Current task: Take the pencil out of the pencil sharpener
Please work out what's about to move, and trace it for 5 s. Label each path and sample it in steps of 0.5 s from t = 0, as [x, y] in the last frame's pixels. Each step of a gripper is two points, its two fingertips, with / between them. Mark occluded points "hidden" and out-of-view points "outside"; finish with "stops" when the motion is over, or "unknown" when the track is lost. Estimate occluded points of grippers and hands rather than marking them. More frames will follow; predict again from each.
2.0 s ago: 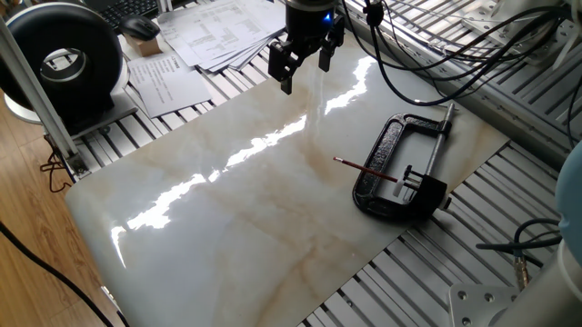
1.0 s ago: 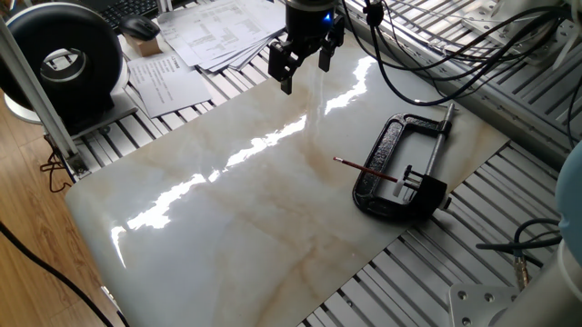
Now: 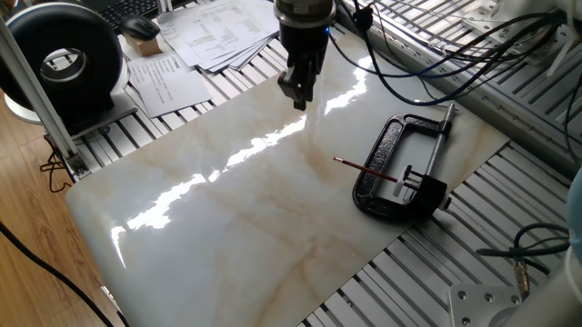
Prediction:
gripper: [300, 110]/[307, 100] [304, 122]/[313, 108] [307, 126]/[316, 112] [304, 125]/[314, 111] [287, 121]/[298, 107] [298, 124]/[308, 110] [303, 124]/[313, 110] [316, 126]/[325, 112] [334, 132]/[343, 118] [334, 146]/[344, 132] [339, 158]/[348, 144]

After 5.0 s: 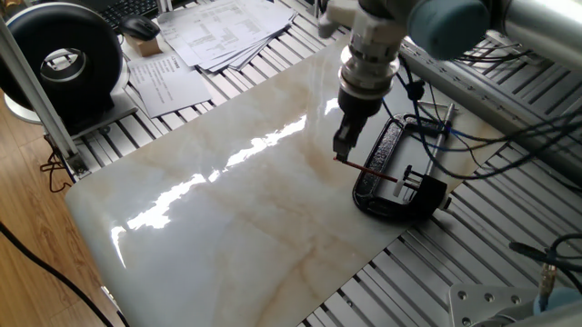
red pencil: [374, 173] [374, 173] [374, 173] [372, 171] [362, 166] [345, 158] [336, 154] [316, 163] [305, 167] [300, 171] [298, 176]
gripper: [339, 159]/[348, 145] [346, 168]/[354, 154] [347, 172]/[353, 161] [349, 166]/[349, 165] [332, 161]/[332, 160] [315, 151]/[315, 150] [310, 150]/[310, 150] [289, 155]/[289, 155] [280, 158]/[281, 158] [276, 163]/[278, 162] [272, 170]/[285, 158]

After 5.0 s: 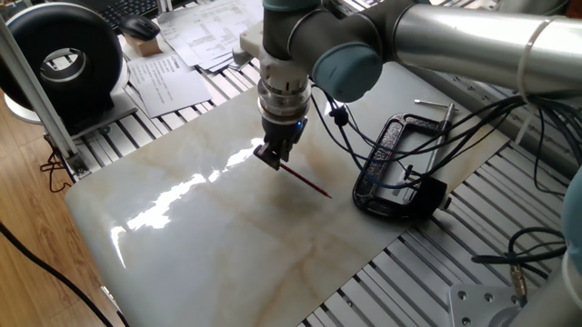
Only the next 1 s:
gripper: [272, 169]/[285, 158] [272, 169]/[285, 157] [283, 158]/[284, 157]

